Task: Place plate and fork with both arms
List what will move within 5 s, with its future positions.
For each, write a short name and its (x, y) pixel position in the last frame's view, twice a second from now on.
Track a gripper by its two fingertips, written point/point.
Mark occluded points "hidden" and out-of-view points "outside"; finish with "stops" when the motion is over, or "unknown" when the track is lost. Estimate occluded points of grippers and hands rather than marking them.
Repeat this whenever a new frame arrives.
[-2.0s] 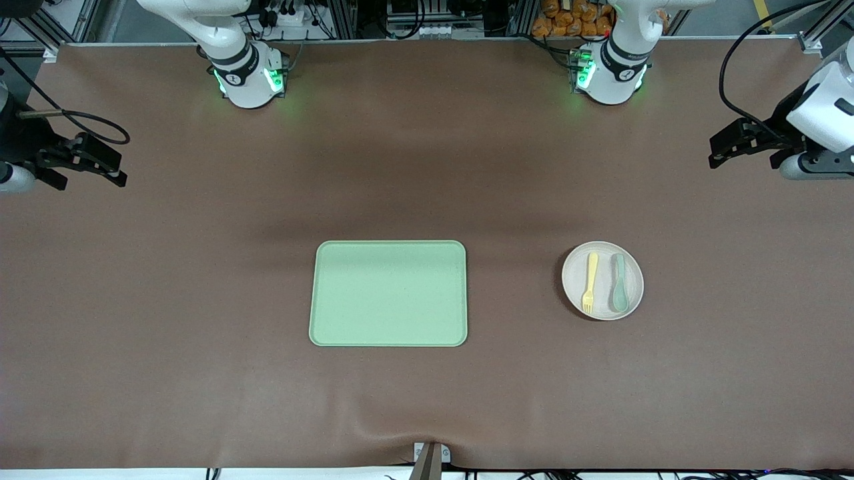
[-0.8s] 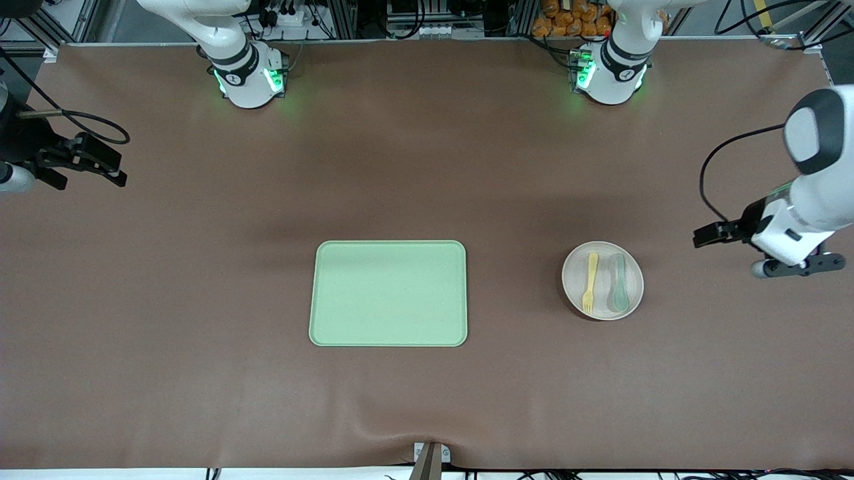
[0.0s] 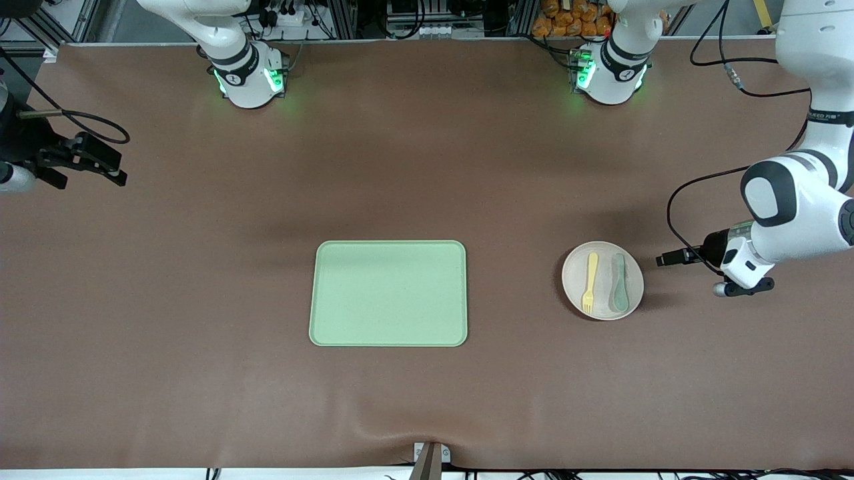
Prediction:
round beige plate: (602, 280) (602, 280) (602, 280) (602, 280) (595, 280) (571, 283) (529, 285) (486, 287) (447, 289) (431, 288) (418, 286)
yellow fork: (590, 281) (590, 281) (590, 281) (589, 281) (583, 282) (559, 284) (518, 287) (476, 291) (438, 293) (422, 292) (409, 290)
pale green spoon: (619, 283) (619, 283) (619, 283) (619, 283) (612, 283) (589, 285) (548, 287) (506, 288) (469, 289) (451, 288) (437, 287)
robot's left gripper: (658, 262)/(687, 258) (641, 269)/(661, 265) (635, 273)/(648, 271) (633, 273)/(639, 271) (627, 273)/(628, 272) (608, 276)/(609, 276) (577, 279)/(578, 279) (518, 276)/(519, 276) (482, 273)/(483, 273) (465, 277)/(466, 276) (452, 273)/(453, 272)

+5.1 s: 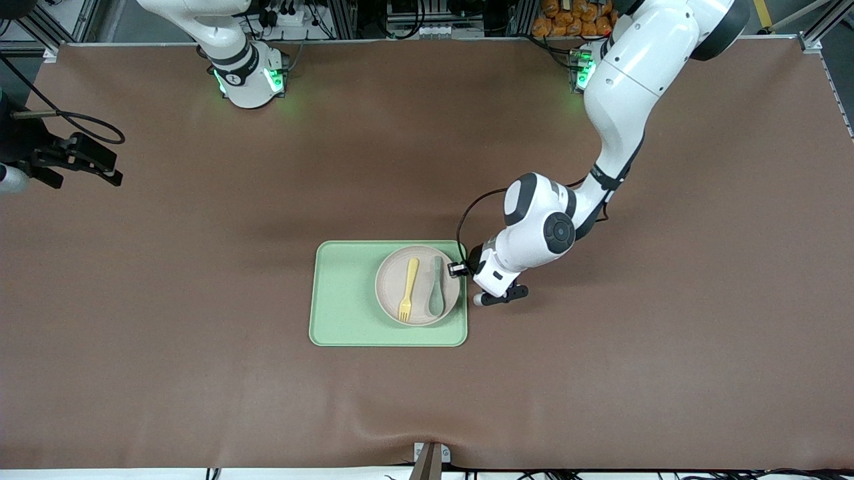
robot's left gripper: (451, 273)/(453, 273) (453, 275)/(454, 275) (439, 288)/(461, 282) (478, 289)/(511, 278) (589, 262)/(631, 251) (689, 226)/(736, 219) (716, 219)/(768, 214) (720, 216)/(772, 212) (717, 216)/(770, 212) stops
robot's right gripper: (64, 183)/(118, 181) (64, 183)/(118, 181) (63, 183)/(118, 181) (88, 188)/(140, 183) (216, 228)/(262, 225) (350, 262)/(394, 264) (394, 282)/(433, 284) (388, 292)/(418, 291) (391, 290)/(417, 289) (395, 289)/(417, 289) (400, 289)/(417, 289)

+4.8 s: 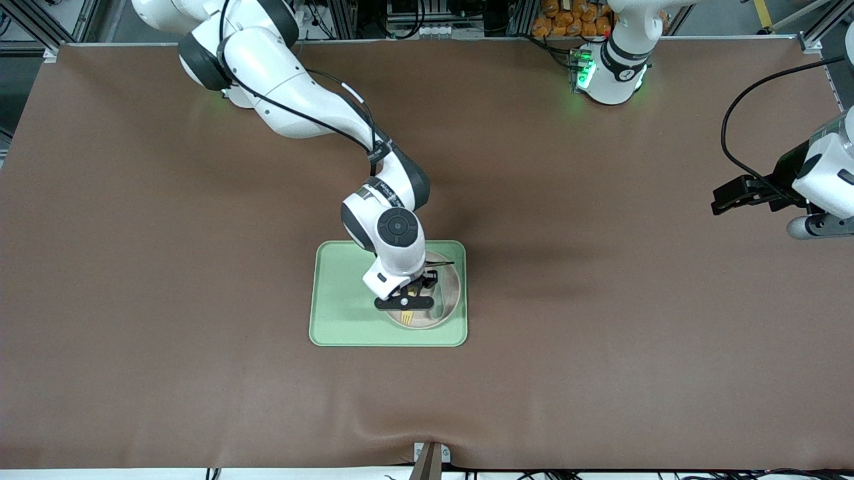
yellow fork: (411, 293) (412, 294) (395, 305) (376, 315) (354, 310) (347, 298) stops
robot's left gripper: (715, 210)/(768, 206) (715, 210)/(767, 205) (715, 209)/(767, 205) (714, 209)/(767, 205) (714, 208)/(766, 204) (714, 207)/(766, 203) (714, 207)/(766, 203) (714, 207)/(766, 203) (713, 207)/(766, 203) (700, 195)/(753, 193) (703, 182)/(758, 179)
robot's right gripper: (399, 290)/(417, 290) (406, 289)/(413, 289) (410, 286)/(416, 287) (370, 310)/(377, 311) (352, 304)/(359, 303) (343, 294)/(350, 294) (340, 288)/(355, 287) (320, 295)/(356, 294) (260, 300)/(298, 305) (212, 279)/(253, 286) (158, 240)/(205, 248)

